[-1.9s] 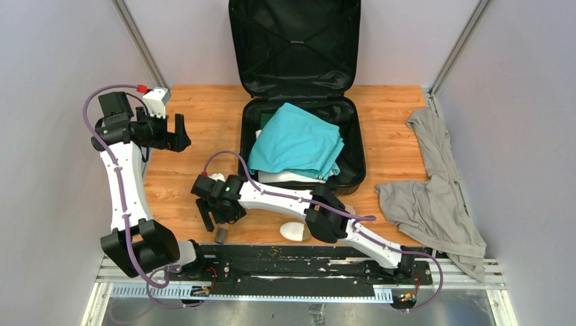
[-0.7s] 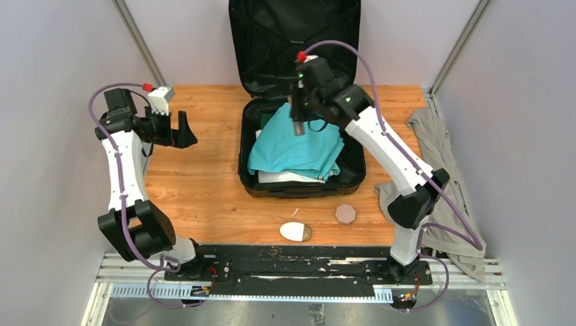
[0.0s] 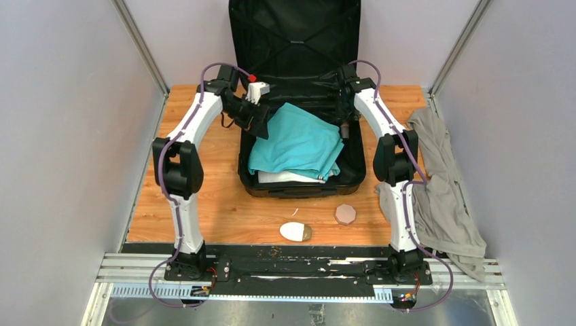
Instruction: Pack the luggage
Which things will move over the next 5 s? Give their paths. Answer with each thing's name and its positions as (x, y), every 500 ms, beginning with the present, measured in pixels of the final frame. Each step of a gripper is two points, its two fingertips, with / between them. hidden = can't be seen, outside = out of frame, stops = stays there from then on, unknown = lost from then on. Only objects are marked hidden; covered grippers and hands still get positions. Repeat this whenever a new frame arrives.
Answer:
robot's left gripper: (253, 128)/(268, 137) (264, 127)/(275, 133) (267, 129)/(272, 132) (258, 134)/(263, 137) (251, 145)/(256, 148) (258, 121)/(269, 126) (268, 132)/(274, 134) (253, 128)/(260, 131) (254, 139)/(260, 142) (286, 129)/(292, 133) (287, 144)/(291, 147)
robot's right gripper: (342, 124)/(349, 123) (334, 120)/(354, 122) (325, 146)/(346, 154) (319, 135)/(325, 137) (311, 128)/(316, 130) (324, 137)/(340, 141) (318, 141)/(331, 146) (316, 137)/(322, 140) (313, 138)/(331, 143) (328, 178)/(353, 178) (334, 213)/(360, 210)

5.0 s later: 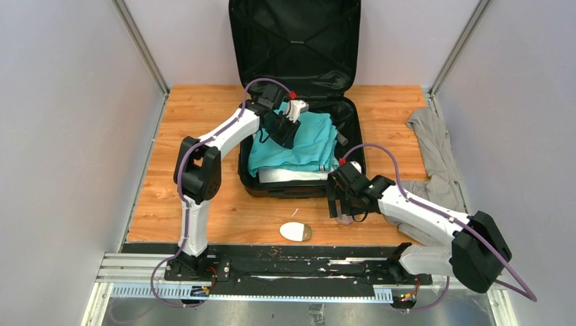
pink octagonal compact: (346, 214) (347, 183) (347, 158) (343, 165) (340, 174) stops
white oval bottle with tan cap: (295, 231) (295, 231) (295, 231) (295, 231) (295, 231) (295, 231) (295, 231) (299, 230) (332, 151) (339, 154) (339, 156)
robot's left gripper: (287, 144)/(291, 147) (258, 128)/(273, 137) (239, 121)/(258, 130) (227, 125)/(247, 132) (223, 124)/(243, 131) (219, 121)/(240, 129) (218, 121)/(239, 129) (216, 119)/(237, 127) (215, 120)/(236, 127) (215, 123)/(236, 130) (208, 142)/(228, 146)
robot's right gripper: (334, 213)/(359, 210) (338, 212)/(355, 210) (339, 144)/(357, 144) (333, 159)/(357, 157) (304, 196)/(327, 183) (287, 236)/(302, 214) (288, 236)/(299, 219) (293, 231)/(303, 217) (319, 131)/(336, 127) (327, 134)/(349, 132) (344, 46)/(366, 46)

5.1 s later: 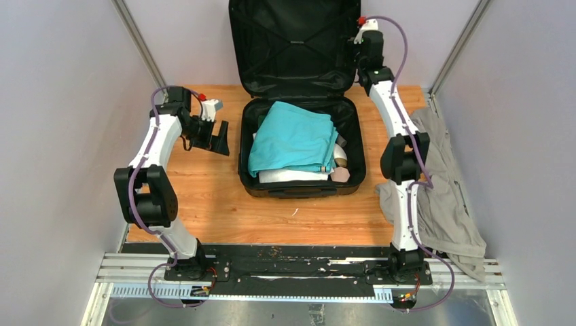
black hard-shell suitcase: (299, 99) (299, 101) (294, 112) (293, 132) (292, 132) (290, 126) (287, 119) (279, 127) (265, 147) (255, 161) (254, 164)
folded teal shirt: (292, 140) (292, 142) (290, 161) (289, 180) (289, 180) (283, 170) (278, 159) (268, 157) (251, 166) (239, 176) hidden
small brown bottle with grey cap: (340, 139) (340, 141) (339, 161) (340, 178) (340, 178) (334, 174) (327, 169) (316, 172) (303, 179) hidden hidden
pink octagonal compact: (340, 175) (340, 177) (339, 199) (339, 219) (339, 219) (326, 213) (313, 207) (293, 209) (271, 217) (266, 221) hidden
white oval bottle with tan cap: (339, 156) (339, 158) (339, 178) (339, 196) (339, 196) (330, 191) (321, 186) (305, 189) (286, 199) (283, 204) hidden
folded white cloth: (292, 174) (292, 176) (289, 197) (288, 218) (288, 218) (278, 205) (267, 192) (251, 186) (232, 190) (227, 195) hidden
robot's left gripper: (209, 149)/(229, 153) (213, 161)/(231, 164) (215, 165)/(233, 166) (220, 163)/(234, 160) (214, 148)/(228, 146) (233, 166)/(238, 165) (238, 130)/(239, 130) (239, 118)/(239, 118) (210, 133)/(227, 125) (160, 150)/(185, 151) (123, 181)/(151, 182)
robot's right gripper: (340, 53)/(360, 53) (350, 57)/(350, 57) (353, 74)/(353, 74) (353, 90)/(354, 90) (354, 90)/(354, 90) (356, 97)/(356, 97) (357, 89)/(357, 89) (353, 107)/(353, 107) (329, 144)/(341, 139) (322, 170)/(334, 162) (337, 141)/(351, 137)

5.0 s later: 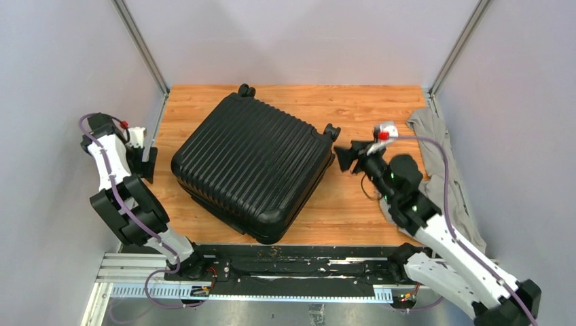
black hard-shell suitcase: (254, 164) (264, 160) (268, 158) (257, 165) (257, 171) (258, 171) (259, 170) (274, 151) (283, 138) (278, 135) (277, 134)
robot's left gripper: (124, 181)/(152, 182) (152, 191)/(176, 195) (178, 141)/(200, 143) (196, 121)/(217, 120) (191, 118)/(216, 123) (157, 135)/(186, 148) (158, 192)/(174, 200) (195, 152)/(208, 156) (214, 117)/(235, 121) (190, 154)/(211, 164) (207, 168)/(221, 181)
robot's right gripper: (335, 146)/(350, 141) (342, 105)/(351, 109) (336, 131)/(343, 134) (313, 153)/(321, 154) (330, 154)/(343, 157) (333, 156)/(346, 158) (334, 155)/(346, 158) (330, 155)/(340, 158) (337, 157)/(348, 162) (327, 158)/(337, 162) (326, 158)/(337, 162)

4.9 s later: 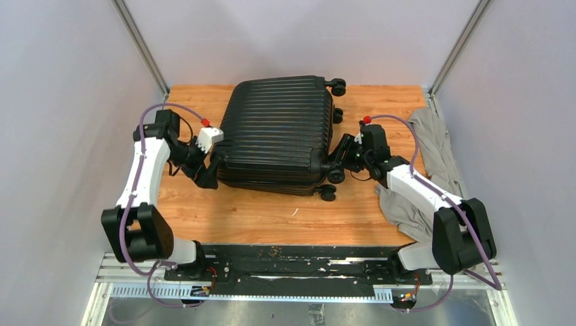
black hard-shell suitcase: (276, 135) (280, 125) (282, 122) (281, 121) (281, 121) (280, 120) (279, 120) (279, 120) (284, 121) (289, 122) (289, 122)
robot's left gripper: (205, 171)/(218, 185) (211, 128)/(226, 142) (199, 120)/(219, 136) (195, 138)/(213, 147) (201, 145)/(217, 150) (200, 140)/(214, 140) (203, 137)/(214, 137) (211, 144)/(218, 144) (214, 145)/(220, 145) (222, 149)/(227, 149) (205, 142)/(211, 142)
robot's right gripper: (327, 158)/(337, 162) (324, 156)/(333, 161) (334, 168)/(342, 170) (322, 162)/(328, 158) (318, 163)/(321, 159) (318, 162)/(318, 162) (321, 163)/(321, 163) (310, 182)/(310, 182) (296, 186)/(296, 186) (286, 175)/(290, 172) (319, 180)/(333, 175)

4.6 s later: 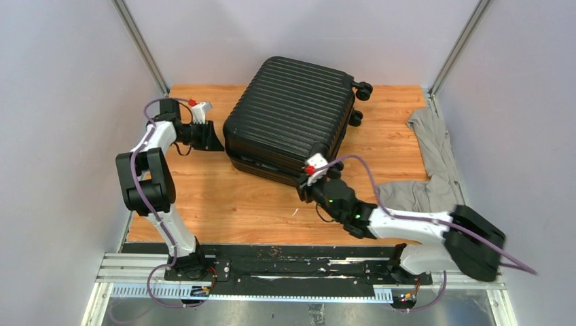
black hard-shell suitcase: (290, 122) (289, 122) (288, 122) (289, 125) (291, 129) (292, 131) (285, 125) (278, 122) stops
robot's left gripper: (219, 148)/(223, 148) (208, 141)/(214, 141) (221, 127)/(228, 127) (224, 132)/(230, 132) (222, 137)/(228, 137) (221, 136)/(227, 135) (223, 135)/(228, 135) (216, 148)/(222, 148) (217, 154)/(223, 155) stops
robot's right gripper: (294, 178)/(301, 173) (317, 184)/(331, 179) (312, 186)/(324, 183) (312, 185)/(317, 184) (304, 194)/(311, 192) (340, 199)/(346, 199) (346, 144)/(347, 144) (324, 113)/(325, 113) (359, 141)/(371, 147) (333, 187)/(345, 184) (323, 169)/(333, 164)

